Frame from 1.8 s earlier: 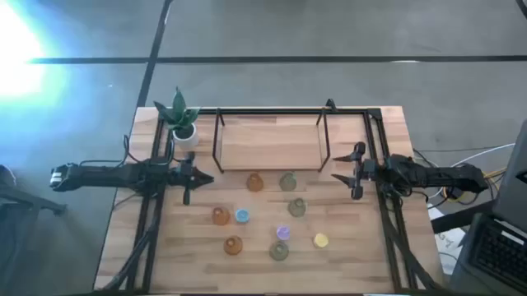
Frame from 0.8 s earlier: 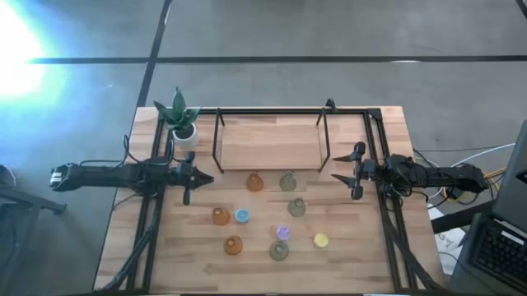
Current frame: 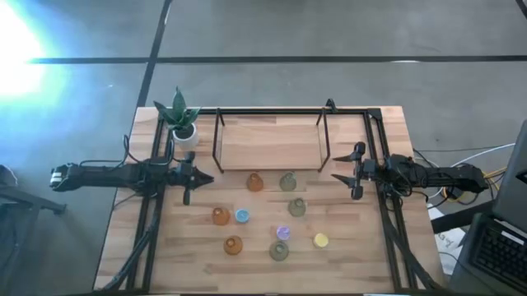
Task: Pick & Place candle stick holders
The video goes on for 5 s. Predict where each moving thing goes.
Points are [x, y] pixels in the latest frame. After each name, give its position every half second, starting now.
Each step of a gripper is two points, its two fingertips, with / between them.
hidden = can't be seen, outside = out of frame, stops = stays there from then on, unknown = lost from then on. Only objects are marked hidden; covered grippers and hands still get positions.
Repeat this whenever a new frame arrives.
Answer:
green glass candlestick holder: [287, 182] [287, 182] [287, 182] [287, 182] [287, 182] [287, 182] [287, 182] [287, 182] [289, 182] [287, 175] [292, 155]
robot's right gripper: [331, 174]/[332, 160] [345, 167]/[342, 154] [340, 157]/[337, 142] [308, 141]/[306, 128] [296, 165]/[299, 155] [289, 176]/[291, 165] [288, 170]/[289, 162] [289, 175]/[290, 169] [289, 178]/[290, 172] [287, 174]/[287, 173] [289, 158]/[289, 157]

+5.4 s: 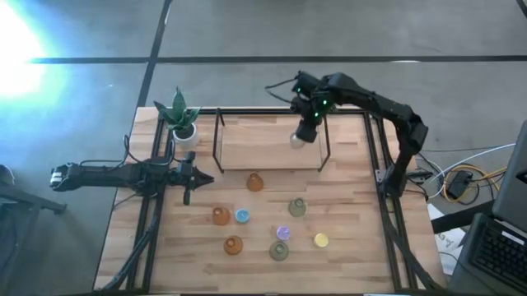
green glass candlestick holder: [298, 137] [303, 132] [306, 131] [304, 127] [305, 131] [303, 132] [301, 131] [301, 131] [301, 131] hidden hidden
robot's right gripper: [300, 133]/[300, 133] [304, 129]/[304, 129] [306, 130]/[306, 130] [306, 123]/[306, 123] [305, 127]/[305, 126] [303, 125]/[303, 121] [299, 119]/[300, 111] [273, 148]/[272, 138] [265, 161]/[264, 154] [260, 168]/[260, 161] [285, 167]/[284, 160]

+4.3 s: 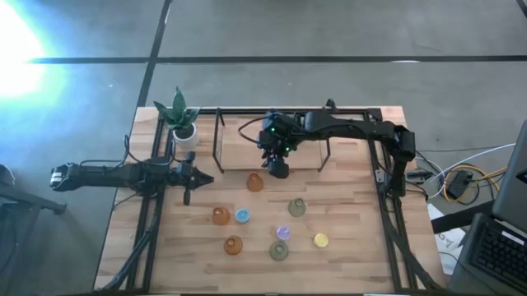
robot's left gripper: [215, 180]/[215, 182] [215, 180]/[215, 182] [214, 168]/[214, 169] [203, 150]/[203, 151] [241, 150]/[240, 152] [251, 155]/[252, 159] [250, 159]/[251, 168] [254, 165]/[254, 174] [255, 168]/[256, 176] [257, 172]/[257, 175] [259, 178]/[259, 179]
robot's right gripper: [262, 168]/[262, 161] [270, 162]/[269, 156] [290, 177]/[290, 169] [292, 176]/[292, 169] [307, 166]/[309, 160] [315, 157]/[317, 150] [317, 158]/[319, 153] [315, 159]/[317, 154] [314, 158]/[316, 154] stops

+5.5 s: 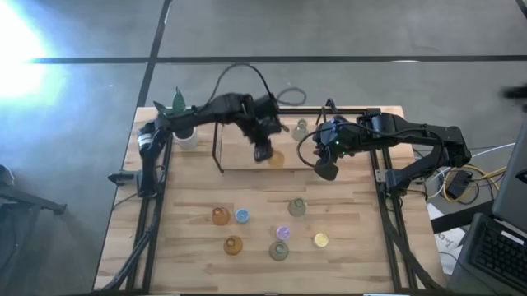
amber glass candlestick holder: [274, 155] [278, 135] [273, 138] stops
robot's left gripper: [270, 147]/[270, 148] [272, 127]/[273, 128] [270, 131]/[270, 132] [269, 128]/[271, 132] [270, 119]/[274, 128] [262, 105]/[266, 116] [239, 103]/[244, 115] [206, 111]/[210, 121] [190, 115]/[195, 125] stops
robot's right gripper: [315, 153]/[316, 149] [315, 149]/[317, 145] [315, 148]/[317, 144] [315, 148]/[317, 145] [315, 149]/[317, 144] [314, 148]/[316, 144] [307, 145]/[309, 140] [290, 136]/[291, 132] [274, 127]/[274, 123] [273, 129]/[273, 126] [273, 132]/[273, 130]

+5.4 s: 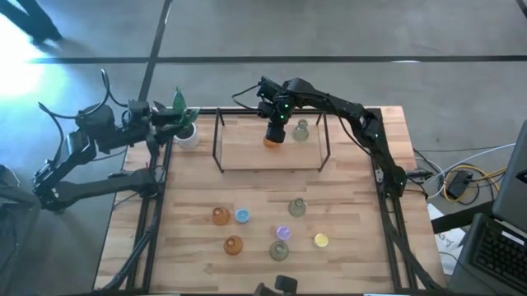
robot's left gripper: [190, 116]/[194, 125] [190, 116]/[194, 125] [190, 116]/[194, 126] [190, 116]/[194, 125] [190, 116]/[194, 126] [190, 117]/[194, 126] [191, 117]/[195, 125] [197, 120]/[201, 129] [208, 135]/[209, 145] stops
robot's right gripper: [271, 133]/[271, 130] [273, 130]/[274, 128] [279, 127]/[280, 125] [280, 127]/[281, 125] [279, 127]/[280, 122] [280, 122]/[282, 114] [303, 147]/[303, 140] [311, 190]/[311, 184] [302, 204]/[302, 200] stops

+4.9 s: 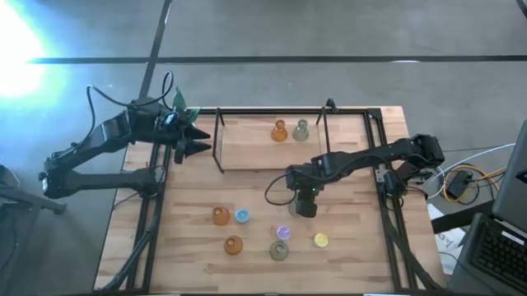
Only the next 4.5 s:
green glass candlestick holder: [297, 207] [299, 208] [293, 201] [279, 181] [272, 170] [273, 171] [274, 171] [274, 159] [269, 143] [261, 132]
robot's left gripper: [210, 135]/[211, 145] [213, 137]/[214, 147] [223, 141]/[224, 151] [245, 154]/[245, 167] [268, 156]/[268, 170] [282, 164]/[281, 177] [283, 166]/[282, 174] [282, 157]/[283, 163] [271, 133]/[275, 138] [261, 123]/[266, 127]
robot's right gripper: [298, 201]/[299, 198] [300, 203]/[301, 201] [294, 198]/[294, 197] [281, 173]/[281, 172] [279, 166]/[280, 165] [280, 166]/[280, 165] [280, 167]/[280, 167] [281, 161]/[281, 158] [301, 156]/[304, 147] [314, 143]/[319, 135]

